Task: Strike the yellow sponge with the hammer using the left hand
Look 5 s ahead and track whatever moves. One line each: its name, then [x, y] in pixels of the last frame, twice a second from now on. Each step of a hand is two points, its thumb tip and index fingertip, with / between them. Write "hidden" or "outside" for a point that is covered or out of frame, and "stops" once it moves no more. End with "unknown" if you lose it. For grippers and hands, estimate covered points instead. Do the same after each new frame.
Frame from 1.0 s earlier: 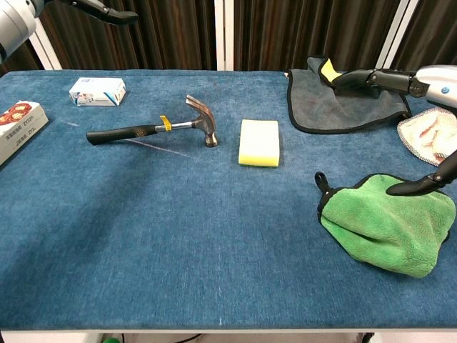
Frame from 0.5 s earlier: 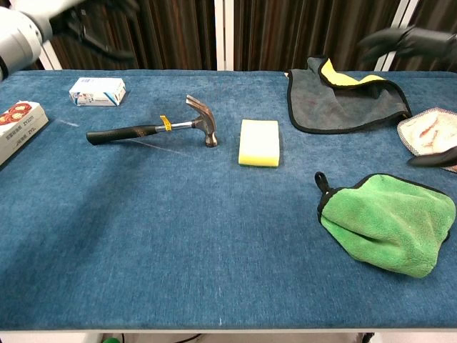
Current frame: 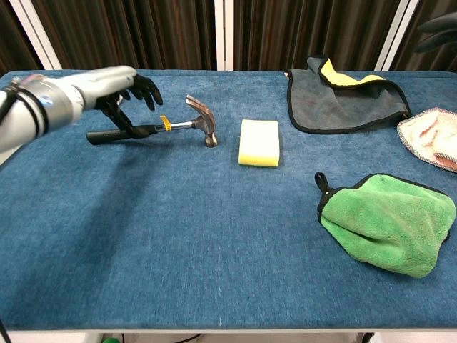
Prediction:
claw hammer with black handle: [155, 128] [155, 128] [155, 128] [155, 128] [154, 127] [154, 122] [156, 102] [171, 84] [198, 85] [198, 104] [199, 97]
left robot hand: [146, 135]/[161, 104] [160, 138]/[170, 117] [168, 138]/[176, 123] [171, 138]/[179, 125] [168, 135]/[175, 130] [168, 131]/[176, 129] [176, 116]/[185, 114] [189, 95]/[201, 94] [216, 98]/[227, 97] [215, 119]/[224, 119] [219, 109]/[229, 108]
right robot hand: [456, 164]/[415, 50] [451, 164]/[408, 59] [451, 165]/[408, 63] [452, 166]/[410, 64] [454, 166]/[411, 65] [454, 166]/[412, 66] [456, 168]/[413, 70] [456, 171]/[415, 75] [456, 175]/[421, 79] stops

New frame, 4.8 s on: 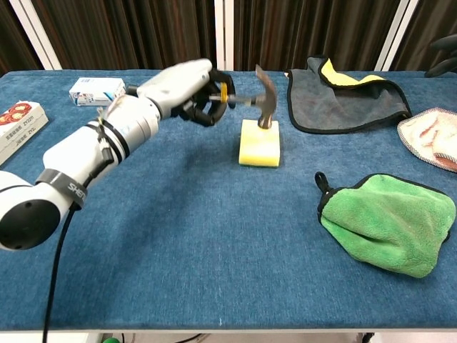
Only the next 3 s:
claw hammer with black handle: [204, 96] [193, 98] [187, 82] [149, 100] [132, 121] [132, 126] [132, 126]
left robot hand: [223, 109]/[233, 107] [213, 109]/[223, 109] [204, 92]/[217, 89] [167, 110]/[178, 109] [147, 120]/[149, 92] [27, 85]/[36, 23] outside
right robot hand: [456, 173]/[425, 75] [456, 175]/[421, 79] [456, 172]/[429, 74] [456, 173]/[426, 76] [456, 173]/[436, 75] outside outside

